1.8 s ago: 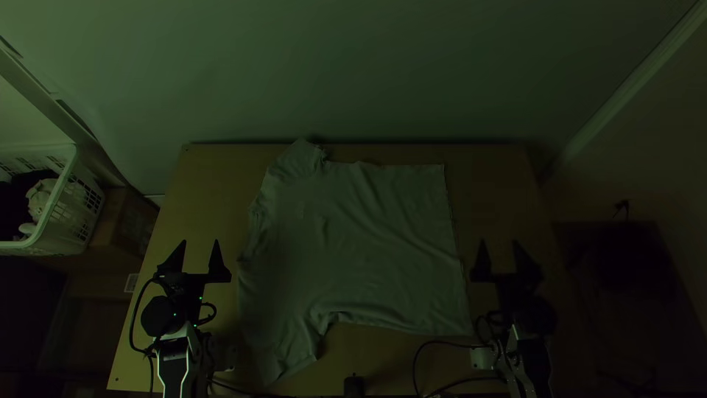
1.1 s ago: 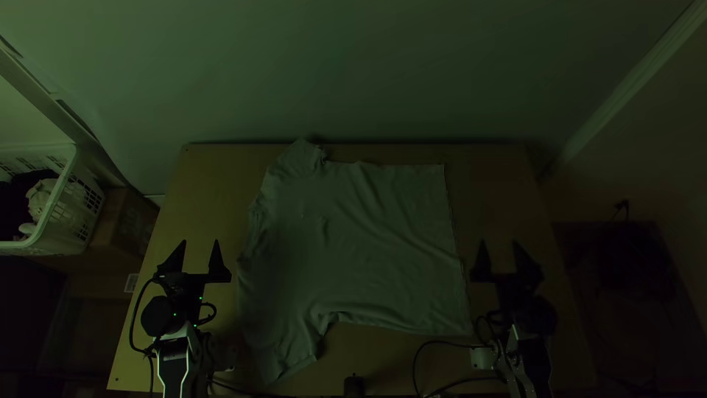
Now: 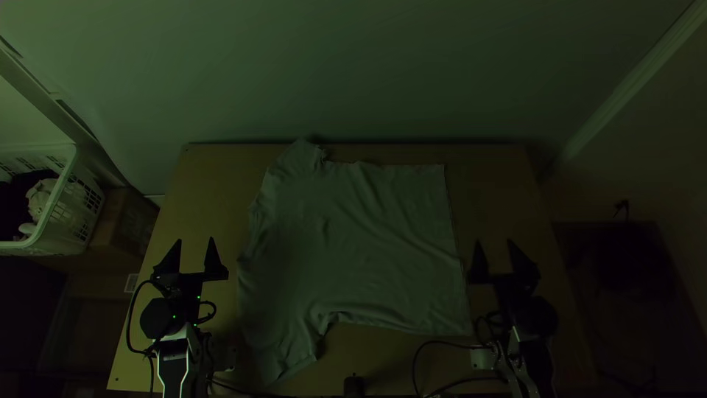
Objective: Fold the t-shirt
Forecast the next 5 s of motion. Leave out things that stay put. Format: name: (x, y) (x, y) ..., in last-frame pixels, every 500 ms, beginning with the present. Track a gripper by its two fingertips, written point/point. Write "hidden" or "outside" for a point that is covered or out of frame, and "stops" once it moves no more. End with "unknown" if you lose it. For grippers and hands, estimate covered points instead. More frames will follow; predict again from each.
robot's left gripper: (181, 239)/(216, 237) (168, 222)/(207, 221) (159, 163)/(200, 163) (181, 116)/(220, 118) (220, 116)/(252, 118) (243, 133)/(271, 132) (257, 149)/(282, 149) (260, 160)/(285, 163) stops
robot's right gripper: (475, 240)/(508, 238) (487, 207)/(525, 204) (483, 162)/(522, 159) (475, 124)/(512, 124) (462, 123)/(495, 125) (453, 134)/(481, 138) (445, 152)/(472, 157) (443, 154)/(469, 159) (446, 150)/(472, 157) (437, 154)/(461, 161) (426, 163)/(450, 169)

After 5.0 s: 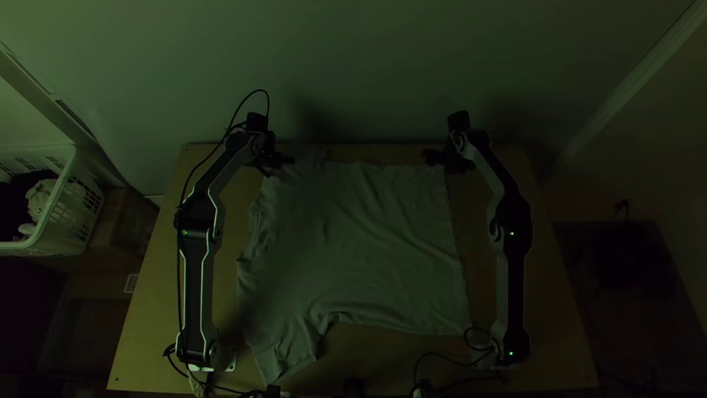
robot's left gripper: (264, 162)/(289, 165) (264, 162)/(288, 164) (259, 154)/(284, 155) (251, 149)/(276, 149) (262, 157)/(262, 157) (256, 169)/(256, 169) (250, 188)/(250, 188) (250, 218)/(250, 218) (236, 221)/(263, 220) (225, 241)/(255, 241) (230, 289)/(260, 294)
robot's right gripper: (426, 163)/(450, 169) (426, 158)/(450, 164) (429, 149)/(452, 155) (432, 149)/(456, 155) (437, 151)/(462, 156) (439, 161)/(466, 165) (441, 176)/(469, 180) (441, 197)/(469, 199) (447, 211)/(476, 213) (461, 229)/(493, 232) (457, 253)/(488, 254)

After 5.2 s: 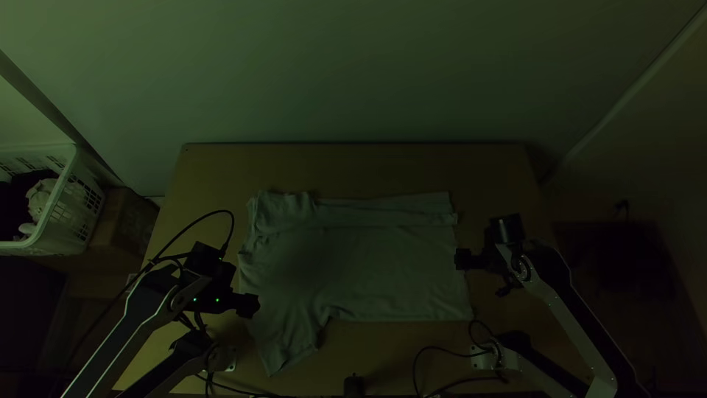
light grey t-shirt: (347, 264) (347, 264) (347, 264) (347, 264) (348, 263) (349, 262) (350, 259) (353, 250) (353, 239) (350, 229) (349, 224)
robot's left gripper: (230, 300)/(260, 307) (233, 317)/(263, 326) (236, 323)/(265, 336) (242, 324)/(269, 339) (246, 307)/(274, 320) (242, 296)/(271, 308) (239, 289)/(268, 299) (236, 271)/(266, 280) (234, 253)/(263, 259) (233, 229)/(261, 232) (239, 208)/(266, 210)
robot's right gripper: (457, 256)/(489, 257) (456, 258)/(487, 258) (455, 259)/(487, 259) (455, 267)/(487, 266) (456, 304)/(487, 300) (449, 316)/(479, 310) (446, 312)/(477, 305) (447, 283)/(477, 280) (445, 253)/(475, 251) (438, 225)/(467, 223) (433, 202)/(461, 202)

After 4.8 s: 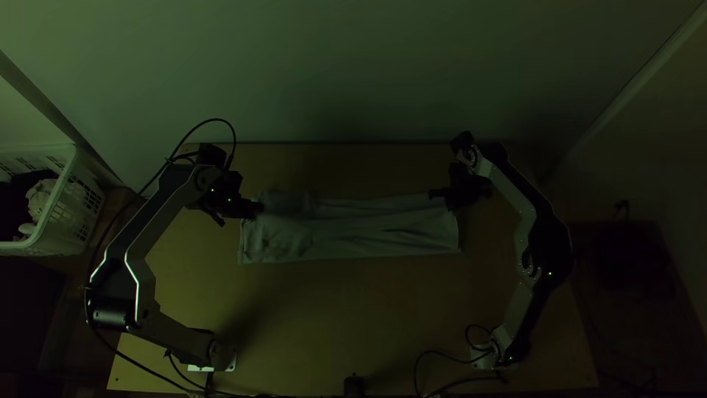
light grey t-shirt: (349, 226) (348, 222) (348, 222) (348, 222) (348, 222) (337, 221) (325, 221) (313, 219) (298, 216) (289, 213) (307, 213)
robot's left gripper: (236, 216)/(264, 219) (240, 192)/(267, 194) (238, 188)/(259, 184) (229, 217)/(247, 214) (237, 227)/(253, 224) (269, 226)/(283, 222) (266, 221)/(286, 217) (221, 223)/(244, 215) (187, 211)/(213, 205) (214, 188)/(245, 192) (256, 182)/(285, 193)
robot's right gripper: (434, 210)/(463, 209) (431, 187)/(458, 187) (441, 180)/(469, 181) (457, 158)/(484, 167) (460, 161)/(488, 170) (459, 167)/(487, 175) (459, 173)/(487, 180) (463, 173)/(491, 181) (467, 180)/(495, 188) (476, 185)/(504, 194) (484, 196)/(513, 205)

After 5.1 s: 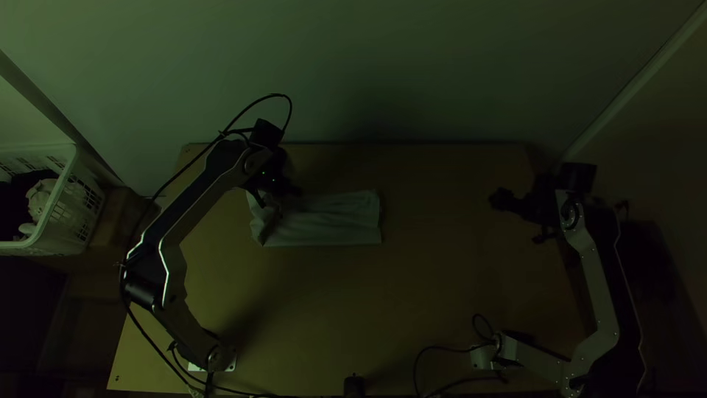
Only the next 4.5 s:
light grey t-shirt: (310, 213) (326, 217) stops
robot's left gripper: (267, 183)/(295, 195) (313, 191)/(339, 205) (365, 207)/(389, 224) (338, 176)/(365, 189) (238, 112)/(276, 118) (120, 164)/(166, 161) (126, 227)/(175, 226) (142, 234)/(183, 226) (165, 244)/(201, 236) (169, 247)/(205, 240)
robot's right gripper: (486, 196)/(515, 205) (487, 204)/(516, 214) (487, 217)/(516, 227) (495, 205)/(524, 215) (532, 146)/(567, 154) (563, 150)/(615, 151) (537, 206)/(588, 205) (514, 230)/(560, 229) (505, 236)/(542, 239) (508, 239)/(544, 246)

